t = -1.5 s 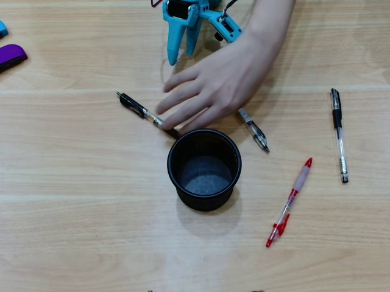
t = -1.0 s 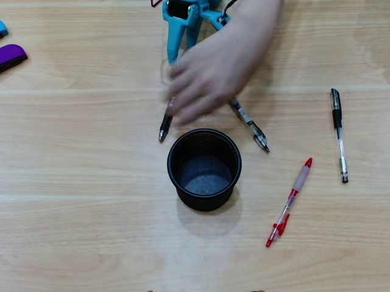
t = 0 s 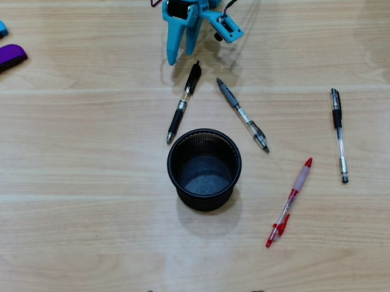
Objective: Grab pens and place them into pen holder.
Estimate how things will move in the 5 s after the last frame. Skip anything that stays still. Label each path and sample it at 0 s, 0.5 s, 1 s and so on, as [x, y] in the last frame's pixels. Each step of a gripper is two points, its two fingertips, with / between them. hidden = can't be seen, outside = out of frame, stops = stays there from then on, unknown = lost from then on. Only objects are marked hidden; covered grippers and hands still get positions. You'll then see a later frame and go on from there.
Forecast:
black retractable pen: [183, 102] [183, 102] [183, 102] [183, 102] [183, 102] [183, 102] [182, 101] [180, 99] [158, 83] [230, 171] [216, 164]
gripper: [188, 57]/[177, 66] [188, 57]/[177, 66] [188, 57]/[177, 66] [188, 57]/[177, 66] [177, 44]/[161, 49] [200, 65]/[176, 65] [202, 89]/[180, 89] [189, 93]/[185, 92] [158, 90]/[153, 90] [231, 178]/[225, 179] [216, 160]/[204, 162]

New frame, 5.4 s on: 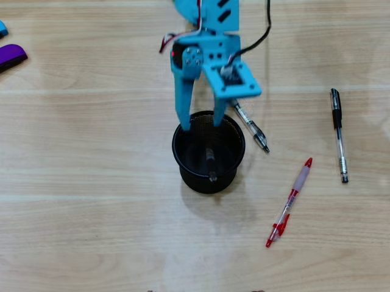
gray-grip pen: [243, 115] [243, 115] [243, 115] [243, 115] [251, 108] [260, 125] [210, 151] [204, 155] stops
gripper: [215, 126]/[197, 130] [233, 25]/[223, 35] [247, 63]/[232, 78] [249, 94]/[235, 110] [243, 102]/[240, 105] [282, 121]/[279, 123] [212, 155]/[208, 155] [214, 145]/[198, 147] [273, 91]/[271, 101] [310, 147]/[324, 159] [296, 168]/[308, 178]

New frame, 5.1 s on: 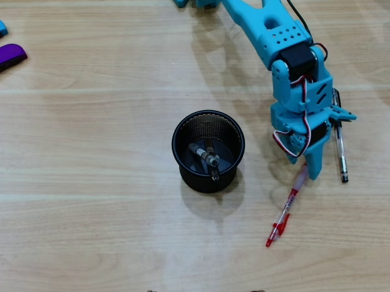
red pen: [289, 203] [289, 203] [290, 203] [273, 222] [269, 227] [269, 227] [269, 227] [269, 227] [270, 227] [285, 231] [280, 215]
gripper: [301, 169]/[313, 179] [300, 166]/[313, 174] [310, 167]/[317, 171] [309, 165]/[309, 166] [316, 170]/[316, 170] [313, 168]/[295, 173] [327, 214]/[310, 216] [295, 226]/[279, 228] [292, 219]/[278, 220] [290, 215]/[285, 216] [334, 196]/[327, 198]

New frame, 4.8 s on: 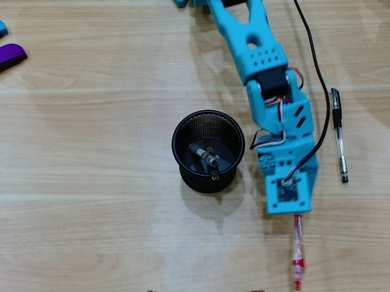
red pen: [298, 235] [253, 183] [199, 154] [205, 151] [201, 148] [198, 152] [197, 160] [196, 163] stops
gripper: [308, 215]/[303, 216] [289, 152]/[282, 154] [212, 137]/[206, 137] [215, 135]/[209, 135] [206, 131]/[201, 131] [207, 146]/[202, 146] [213, 146]/[201, 146] [246, 129]/[234, 129] [341, 102]/[331, 107] [368, 111]/[357, 115] [361, 112]/[351, 116]

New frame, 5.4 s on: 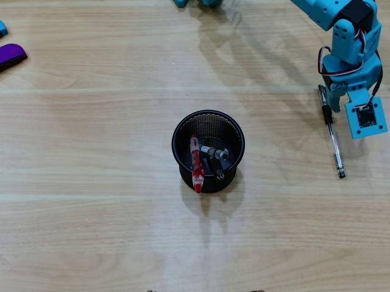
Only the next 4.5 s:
gray-grip pen: [210, 151] [210, 151] [210, 151] [210, 151] [210, 151] [211, 150] [212, 149] [215, 147] stops
clear capped pen with black grip: [331, 131] [336, 131] [346, 131] [281, 113] [216, 113] [199, 128] [198, 142] [192, 138] [186, 134] [186, 134]
gripper: [355, 109]/[349, 112] [347, 119]/[335, 126] [338, 125]/[333, 127] [350, 133]/[347, 135] [207, 125]/[203, 126] [204, 128]/[200, 128] [208, 129]/[199, 130] [237, 88]/[233, 88] [183, 36]/[181, 37] [208, 58]/[208, 58]

